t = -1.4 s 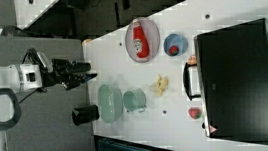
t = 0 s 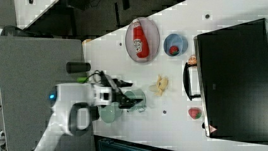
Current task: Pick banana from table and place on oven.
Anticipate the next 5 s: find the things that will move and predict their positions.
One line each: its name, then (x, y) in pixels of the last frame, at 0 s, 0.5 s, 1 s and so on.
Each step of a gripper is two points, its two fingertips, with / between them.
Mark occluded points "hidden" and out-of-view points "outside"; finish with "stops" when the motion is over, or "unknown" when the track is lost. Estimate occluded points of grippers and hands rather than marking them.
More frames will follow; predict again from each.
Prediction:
yellow plush peeled banana: (160, 86) (160, 86) (159, 86) (155, 86) (152, 87) (132, 86) (118, 84) (159, 86) (200, 88) (220, 88) (220, 88)
black two-finger gripper: (133, 84)/(143, 100) (143, 83)/(153, 97) (149, 83)/(158, 95) (148, 85)/(156, 94) (148, 86)/(154, 93) (129, 87)/(134, 92) (114, 86)/(120, 92) (155, 84)/(163, 95) (196, 82)/(206, 98) (206, 79)/(218, 98) (188, 75)/(202, 96)

